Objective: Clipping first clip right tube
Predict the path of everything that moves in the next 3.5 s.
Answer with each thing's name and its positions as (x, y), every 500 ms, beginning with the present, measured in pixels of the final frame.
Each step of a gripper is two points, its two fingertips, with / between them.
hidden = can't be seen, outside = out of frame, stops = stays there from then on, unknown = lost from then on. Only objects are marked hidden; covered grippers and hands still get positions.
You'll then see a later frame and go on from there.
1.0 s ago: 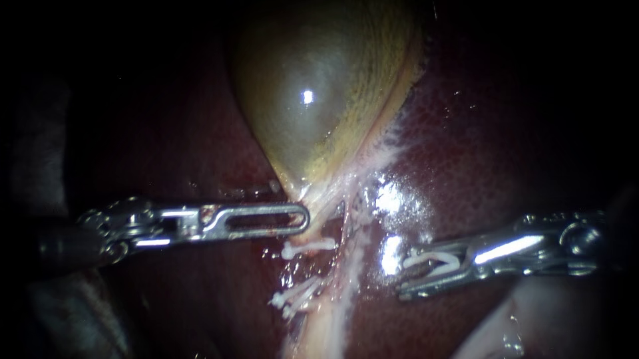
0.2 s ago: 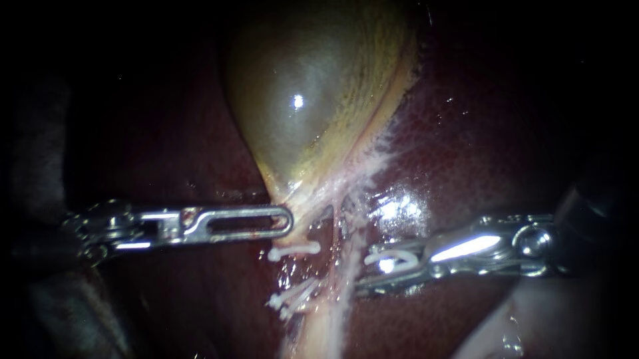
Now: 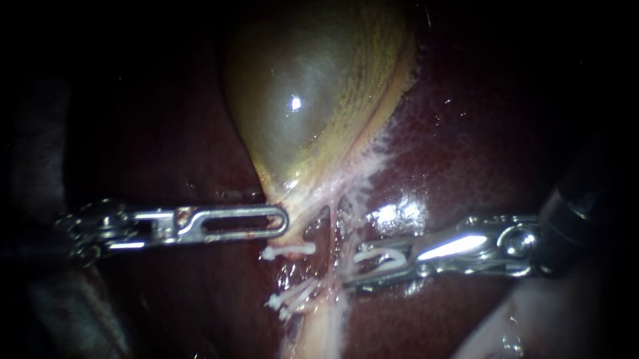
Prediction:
white surgical clip: (379, 261) (359, 264) (352, 259) (333, 265) (321, 276) stops
right gripper: (356, 249)/(343, 287) (337, 251)/(327, 289) (332, 246)/(321, 282) (315, 255)/(302, 288) (303, 268)/(289, 298) (302, 273)/(288, 302) (301, 274)/(289, 293) (300, 276)/(294, 285)

